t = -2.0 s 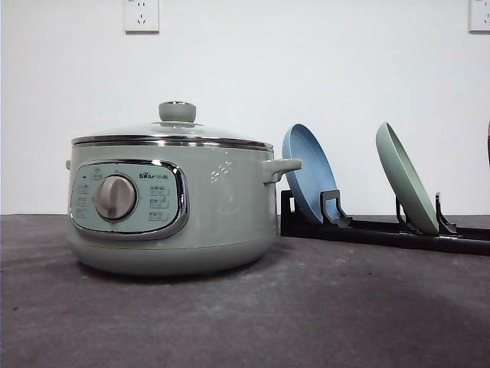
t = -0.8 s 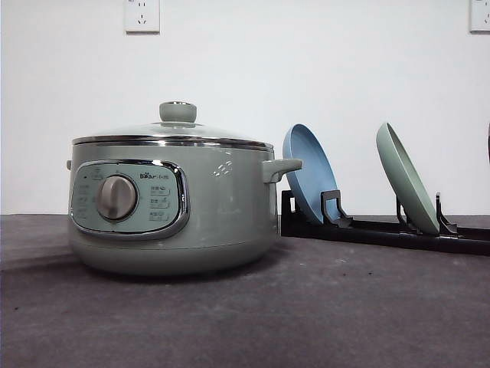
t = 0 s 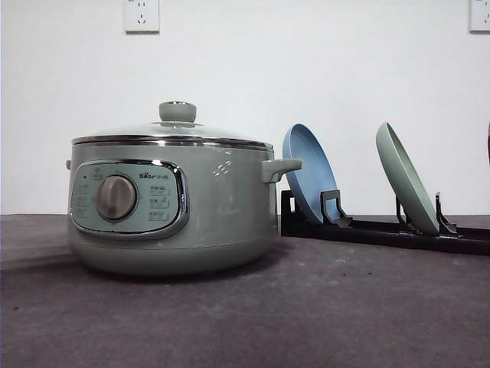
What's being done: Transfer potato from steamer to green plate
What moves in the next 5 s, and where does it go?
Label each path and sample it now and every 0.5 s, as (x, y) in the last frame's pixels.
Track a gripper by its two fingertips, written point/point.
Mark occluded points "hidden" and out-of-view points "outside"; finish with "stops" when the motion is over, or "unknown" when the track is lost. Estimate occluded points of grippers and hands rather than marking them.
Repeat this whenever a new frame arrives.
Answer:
green plate: (407, 179) (407, 179) (407, 179) (407, 179) (407, 179) (407, 170) (414, 85) (445, 18) (451, 93) (430, 237) (419, 305)
right gripper: outside outside outside (366, 38)/(412, 70) (369, 107)/(398, 118) (374, 126)/(391, 125) outside outside outside (381, 325)/(389, 307) (335, 295)/(368, 280)

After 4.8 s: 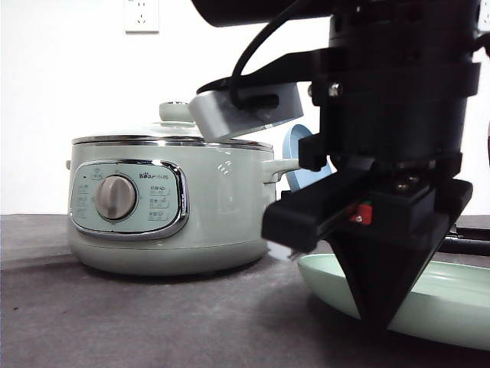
glass steamer lid: (173, 129) (173, 129) (173, 129) (173, 129) (173, 129) (173, 129) (173, 129) (175, 117) (179, 98) (177, 74) (113, 41)
left gripper: outside outside outside outside (125, 38)/(175, 7) (143, 80)/(192, 61) (159, 116)/(201, 107) (164, 106)/(200, 100) (168, 80)/(200, 76) (164, 51)/(196, 47) (107, 20)/(137, 16)
right gripper: (375, 337)/(384, 317) (274, 232)/(345, 224) (375, 0)/(426, 14) outside outside outside outside outside outside outside outside

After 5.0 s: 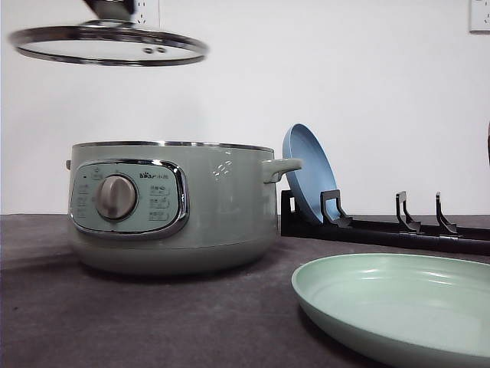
glass steamer lid: (109, 39) (21, 33) (16, 33) stops
orange-brown potato: hidden hidden hidden hidden hidden hidden hidden hidden hidden (434, 94) (436, 273)
left gripper: (103, 18)/(132, 14) (9, 9)/(41, 8) (4, 9)/(35, 8) (0, 9)/(31, 8) stops
right gripper: outside outside outside (164, 66)/(216, 98) (151, 157)/(197, 163) (157, 163)/(195, 168) (163, 168)/(194, 173) (226, 136)/(258, 138) (329, 79)/(368, 77) (404, 100)/(449, 95) (401, 284)/(449, 275)

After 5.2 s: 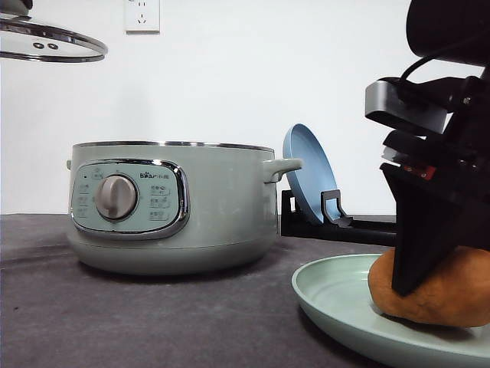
glass steamer lid: (12, 34) (12, 34) (16, 36) (40, 54) (117, 66) (163, 98) (168, 120) (175, 127) stops
left gripper: (0, 9)/(31, 9) (0, 9)/(31, 9) (2, 11)/(34, 10) (25, 28)/(62, 29) (105, 38)/(142, 39) (152, 74)/(188, 74) (158, 98)/(194, 98) (165, 113)/(199, 111) stops
right gripper: (398, 295)/(447, 285) (385, 239)/(444, 249) outside outside outside outside outside outside outside outside outside

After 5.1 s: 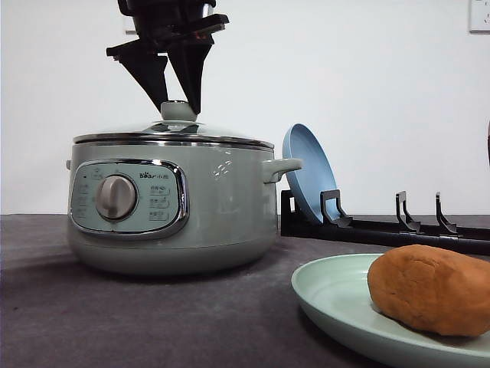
left gripper: (165, 116)/(198, 114) (164, 116)/(198, 114) (153, 97)/(210, 85) outside outside outside outside outside outside outside outside

